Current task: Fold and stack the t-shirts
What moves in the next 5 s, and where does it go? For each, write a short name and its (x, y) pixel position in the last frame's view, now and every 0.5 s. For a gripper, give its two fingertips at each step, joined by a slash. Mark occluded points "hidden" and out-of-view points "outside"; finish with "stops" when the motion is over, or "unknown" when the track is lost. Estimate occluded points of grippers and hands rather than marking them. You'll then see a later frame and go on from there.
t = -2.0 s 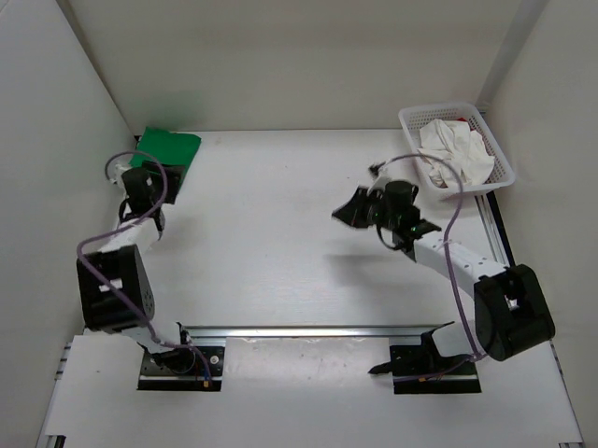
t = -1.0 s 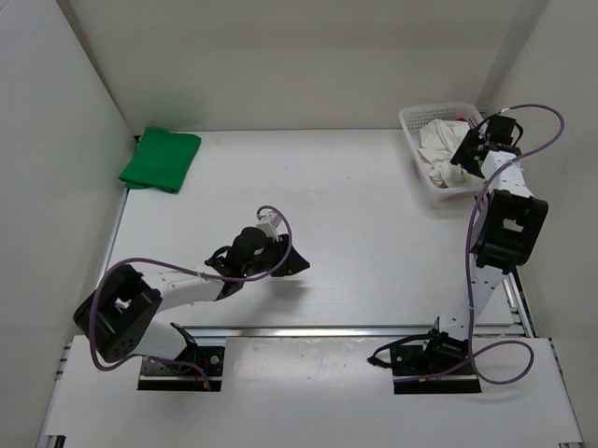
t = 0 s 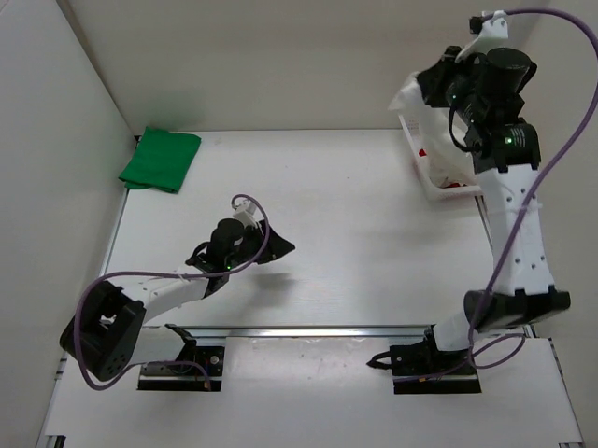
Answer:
white t-shirt: (439, 135) (358, 194) (343, 238) (344, 248) (344, 248) (346, 246) (359, 244) (358, 239) (312, 212) (296, 221) (293, 214)
robot's left gripper: (286, 247)/(294, 245) (245, 239)/(252, 233) (252, 250)/(262, 245) (250, 256)/(260, 251) (255, 261)/(265, 256) (256, 265)/(267, 258) (270, 260)/(286, 254) (286, 245)/(286, 245) (211, 150)/(211, 150) (210, 168)/(211, 167) (185, 111)/(185, 110)
robot's right gripper: (421, 74)/(421, 74) (396, 76)/(396, 76) (421, 174)/(422, 175) (316, 222)/(316, 222) (297, 222)/(311, 219) (310, 227)/(310, 227) (397, 255)/(397, 255) (400, 261)/(400, 261) (429, 148)/(429, 148) (401, 219)/(401, 219) (400, 192)/(400, 192)

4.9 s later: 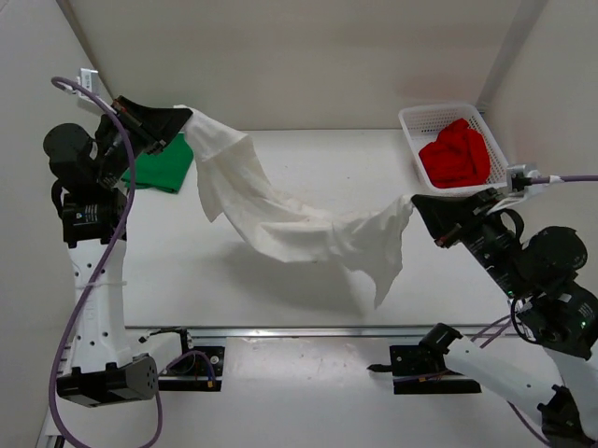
white t-shirt: (294, 213) (285, 222) (291, 219) (292, 218) (292, 218) (292, 218) (292, 218) (293, 218) (302, 222) (298, 215) (313, 187)
robot's left gripper: (185, 112)/(186, 111) (215, 134)/(216, 133) (197, 171)/(216, 153) (201, 214)/(205, 210) (183, 238)/(192, 226) (194, 228)/(195, 226) (194, 226)/(194, 226) (197, 227)/(197, 227) (197, 228)/(197, 228) (206, 205)/(206, 205) (141, 79)/(141, 79)
robot's right gripper: (407, 193)/(407, 193) (408, 207)/(408, 207) (396, 167)/(398, 168) (314, 255)/(318, 254) (325, 267)/(329, 266) (325, 264)/(332, 263) (304, 261)/(314, 258) (317, 261)/(317, 261) (375, 293)/(375, 293) (381, 261)/(381, 261) (431, 85)/(431, 85)

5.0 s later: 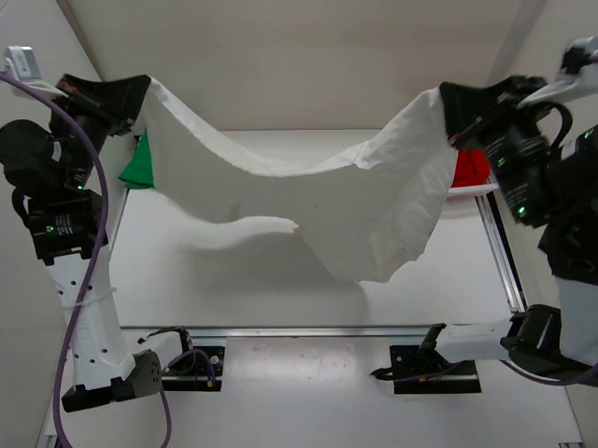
white t-shirt: (313, 187) (298, 229) (292, 182) (299, 91) (290, 186) (294, 207) (294, 199) (293, 189) stops
robot's left gripper: (141, 78)/(141, 78) (191, 137)/(191, 137) (201, 103)/(201, 103) (135, 42)/(135, 42) (182, 232)/(182, 232) (189, 247)/(189, 247) (184, 218)/(184, 218) (186, 206)/(186, 206) (181, 207)/(185, 198) (181, 236)/(186, 224) (190, 229)/(192, 224)
robot's right gripper: (430, 85)/(430, 85) (388, 112)/(388, 112) (404, 59)/(404, 59) (443, 12)/(443, 12) (390, 242)/(390, 242) (381, 283)/(381, 283) (393, 218)/(393, 218) (389, 171)/(389, 171) (373, 154)/(381, 156) (397, 211)/(403, 213) (393, 219)/(401, 225)

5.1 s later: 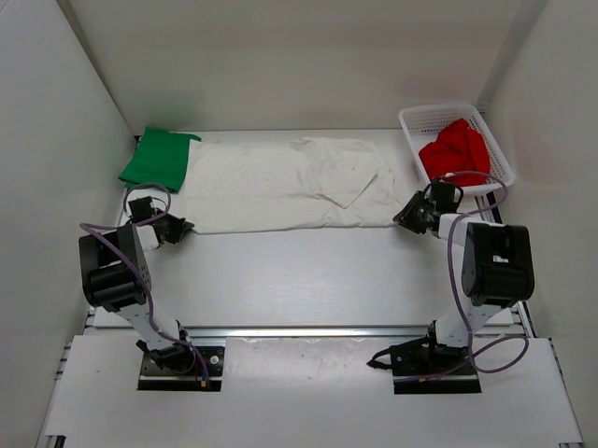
white t-shirt: (292, 185) (293, 200) (294, 226) (294, 231) (294, 231) (294, 231) (299, 226) (304, 184) (316, 193) (313, 158) (294, 122)
robot's left gripper: (191, 227)/(192, 225) (186, 238)/(186, 238) (187, 270)/(187, 270) (179, 277)/(187, 264) (178, 273)/(181, 266) (185, 263)/(186, 262) (192, 255)/(193, 253) (168, 134)/(168, 132) (170, 115)/(170, 114) (200, 115)/(200, 114) (172, 96)/(173, 95)
robot's right gripper: (396, 218)/(398, 220) (404, 239)/(404, 239) (405, 275)/(406, 275) (401, 273)/(409, 282) (399, 270)/(407, 279) (402, 270)/(409, 278) (407, 273)/(407, 273) (450, 161)/(450, 161) (447, 99)/(447, 99) (421, 79)/(421, 79) (429, 80)/(429, 81)

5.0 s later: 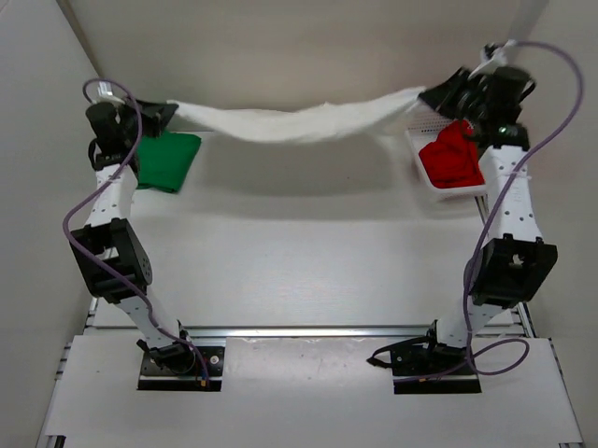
white t-shirt: (294, 121) (305, 181) (300, 208) (297, 228) stops
robot's left gripper: (175, 107)/(175, 105) (201, 219)/(201, 218) (182, 242)/(183, 240) (174, 274)/(177, 271) (188, 247)/(204, 234) (272, 251)/(282, 249) (317, 230)/(326, 229) (312, 237)/(321, 236) (317, 234)/(325, 233) stops
robot's right gripper: (422, 95)/(422, 95) (389, 226)/(389, 226) (405, 259)/(405, 259) (402, 286)/(403, 286) (394, 249)/(394, 249) (377, 223)/(383, 228) (376, 217)/(382, 221) (374, 221)/(380, 224) (374, 219)/(377, 221) (372, 215)/(377, 219) (372, 219)/(372, 219)

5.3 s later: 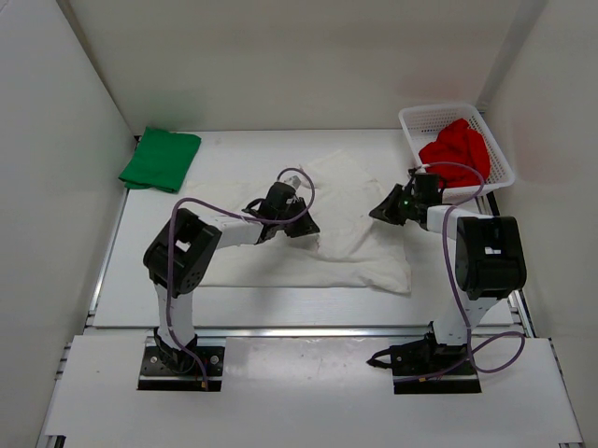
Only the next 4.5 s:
white t-shirt: (297, 231) (297, 231) (297, 231) (297, 231) (297, 231) (297, 231) (297, 231) (297, 231) (293, 241) (292, 243)
robot's left gripper: (316, 230)/(320, 229) (313, 227)/(319, 225) (314, 227)/(322, 225) (316, 229)/(323, 227) (319, 227)/(320, 227) (313, 216)/(314, 215) (290, 222)/(298, 218) (274, 261)/(281, 259) (262, 283)/(269, 281) (251, 195)/(258, 192)
robot's right gripper: (371, 213)/(371, 213) (371, 199)/(371, 199) (371, 199)/(371, 199) (370, 199)/(370, 199) (369, 200)/(369, 200) (370, 202)/(370, 202) (373, 200)/(378, 202) (362, 267)/(362, 267) (383, 284)/(383, 284) (355, 235)/(355, 235)

